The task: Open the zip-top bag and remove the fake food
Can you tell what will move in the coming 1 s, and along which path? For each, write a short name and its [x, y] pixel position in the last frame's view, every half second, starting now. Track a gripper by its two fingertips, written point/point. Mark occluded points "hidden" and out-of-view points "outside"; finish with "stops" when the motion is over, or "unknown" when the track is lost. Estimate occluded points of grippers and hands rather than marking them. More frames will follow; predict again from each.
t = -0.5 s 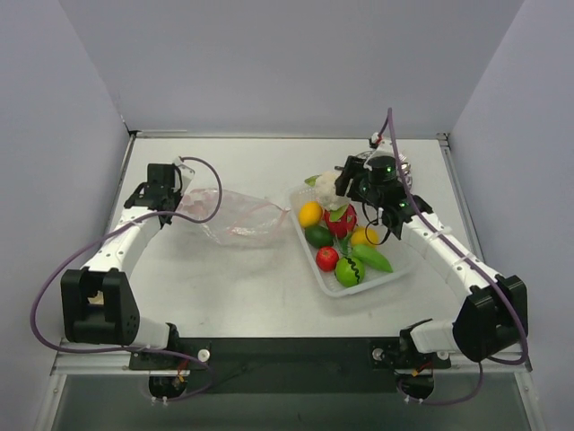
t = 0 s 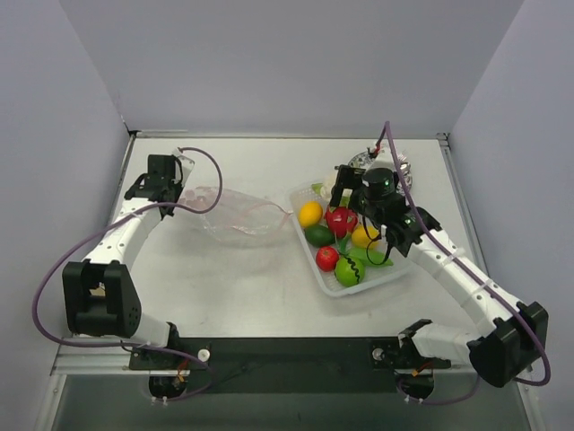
robot's left gripper: [158, 207]/[158, 207] [150, 172]/[182, 182] [173, 186]/[206, 198]
robot's right gripper: [334, 190]/[366, 194] [350, 225]/[383, 230] [354, 248]/[387, 250]

